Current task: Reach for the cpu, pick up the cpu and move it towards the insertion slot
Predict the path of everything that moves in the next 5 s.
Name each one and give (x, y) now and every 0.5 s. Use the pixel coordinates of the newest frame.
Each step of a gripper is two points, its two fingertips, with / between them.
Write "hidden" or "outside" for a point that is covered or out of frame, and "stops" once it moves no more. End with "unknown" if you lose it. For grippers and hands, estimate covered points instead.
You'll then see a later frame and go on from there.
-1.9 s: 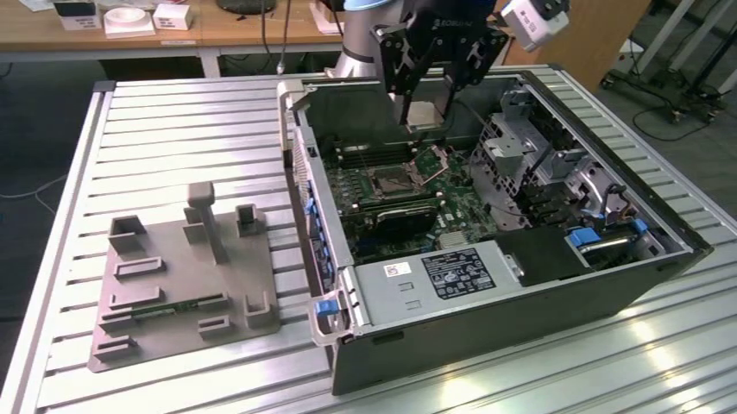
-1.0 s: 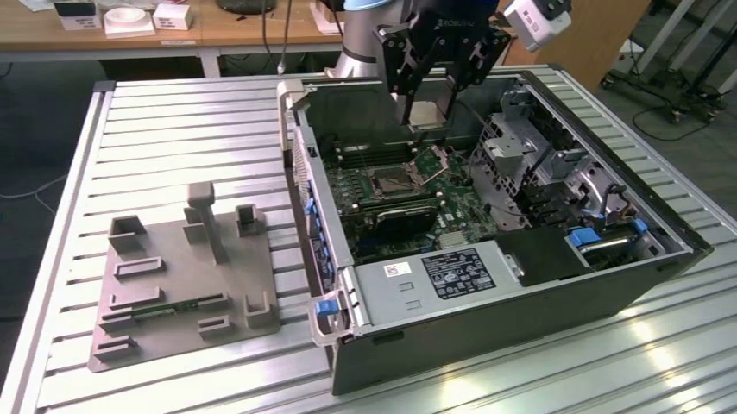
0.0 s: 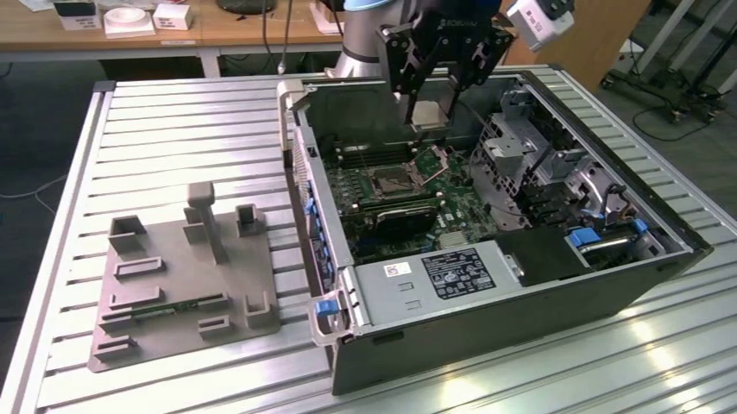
square silver CPU: (428, 115) (428, 112) (427, 108) (426, 105) (426, 103) (427, 103) (427, 102) (427, 102) (427, 101) stops
gripper: (465, 165)/(432, 170) (464, 161)/(431, 167) (463, 158)/(430, 163) (462, 155)/(430, 159) (463, 153)/(430, 157) (463, 152)/(431, 156) (464, 152)/(432, 156) (464, 152)/(432, 156) (464, 150)/(431, 154) (460, 147)/(429, 151) (458, 142)/(427, 146)

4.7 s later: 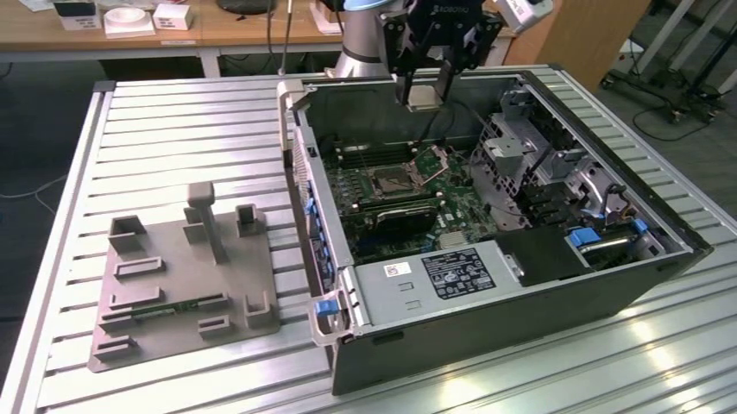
square silver CPU: (424, 98) (423, 96) (421, 94) (421, 94) (421, 94) (421, 94) (420, 94) (416, 90) (413, 87) (409, 83) (405, 79)
gripper: (459, 144)/(427, 148) (458, 142)/(426, 146) (457, 142)/(426, 146) (457, 142)/(426, 146) (457, 142)/(426, 146) (457, 142)/(426, 145) (456, 141)/(425, 144) (453, 136)/(423, 139) (450, 131)/(420, 135) (445, 127)/(415, 130) (441, 123)/(412, 126)

